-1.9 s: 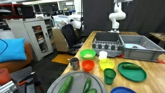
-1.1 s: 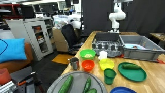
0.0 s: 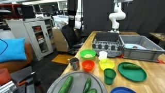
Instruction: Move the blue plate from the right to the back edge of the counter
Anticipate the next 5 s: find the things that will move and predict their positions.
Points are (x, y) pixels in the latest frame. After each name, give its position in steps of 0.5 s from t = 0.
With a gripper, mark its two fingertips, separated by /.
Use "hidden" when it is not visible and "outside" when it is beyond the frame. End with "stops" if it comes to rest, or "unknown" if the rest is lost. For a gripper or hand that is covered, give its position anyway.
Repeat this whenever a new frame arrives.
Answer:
gripper: (72, 27)/(72, 24) (86, 45)/(89, 38) (100, 62)/(106, 54) (101, 62)/(107, 54) (108, 68)/(115, 59) (119, 79)/(124, 70) (122, 88)/(127, 78) (125, 90)/(129, 80) outside/(130, 85) outside/(129, 87) outside/(128, 89)

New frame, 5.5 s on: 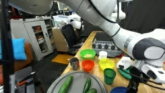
blue plate: (126, 92) (127, 92) (127, 92) (128, 92) (134, 92) (141, 89) (135, 70) (126, 61) (116, 52) (109, 44) (104, 38)
small dark cucumber: (87, 86) (86, 85) (85, 84) stops
thick cucumber: (89, 92) (88, 92) (86, 92) (85, 91) stops
gripper: outside/(128, 90) outside/(127, 92) outside outside outside (140, 78)/(140, 77) (128, 54)/(128, 53) (111, 39)/(110, 39) (104, 38)/(104, 38) (104, 38)/(104, 37) (97, 32)/(97, 32)

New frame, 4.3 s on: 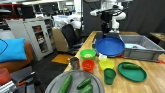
blue plate: (110, 46) (106, 40) (99, 33) (97, 32) (93, 30) (82, 31) (79, 40) (81, 44) (82, 46) (84, 47) (84, 50)
gripper: (104, 38)/(104, 38) (100, 34)/(100, 34) (91, 30)/(91, 30) (89, 29)/(89, 29) (86, 28)/(86, 28) (75, 28)/(74, 28) (72, 37)/(72, 36) (74, 41)/(74, 41) (75, 43)/(75, 43) (78, 44)/(77, 44) (79, 46)/(76, 45)

